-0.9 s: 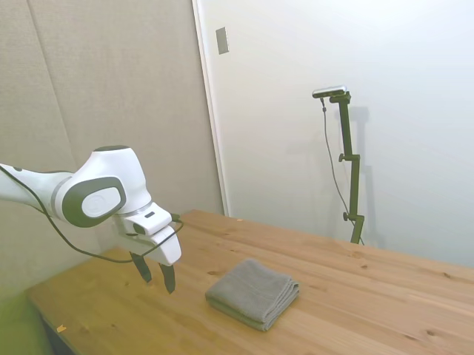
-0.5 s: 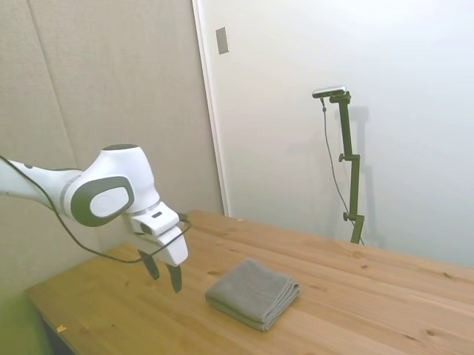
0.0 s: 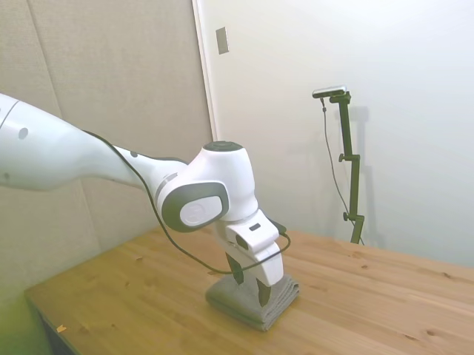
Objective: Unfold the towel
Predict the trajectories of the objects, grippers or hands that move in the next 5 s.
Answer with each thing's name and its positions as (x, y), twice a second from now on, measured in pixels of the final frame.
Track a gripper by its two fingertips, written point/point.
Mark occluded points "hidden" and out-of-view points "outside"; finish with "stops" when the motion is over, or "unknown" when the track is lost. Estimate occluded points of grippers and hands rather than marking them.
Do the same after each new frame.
gray towel: (253, 294) (253, 294) (253, 294) (253, 294) (253, 294) (253, 294) (253, 294) (253, 294) (253, 293) (249, 290) (237, 282)
gripper: (264, 303)/(242, 283) (256, 324)/(234, 299) (264, 324)/(241, 299) (262, 323)/(239, 299) (260, 320)/(236, 295) (261, 320)/(238, 295) (261, 318)/(238, 295) (254, 311)/(245, 302) (252, 302)/(251, 301) (243, 271)/(243, 271) (193, 240)/(193, 240)

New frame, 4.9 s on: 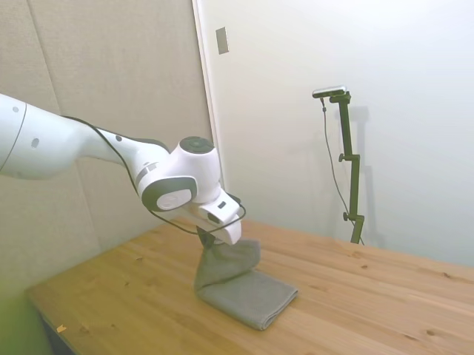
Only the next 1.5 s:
gray towel: (239, 283) (230, 282) (221, 282) (212, 282)
gripper: (203, 243)/(203, 243) (166, 258)/(166, 258) (159, 263)/(154, 262) (165, 262)/(151, 256)

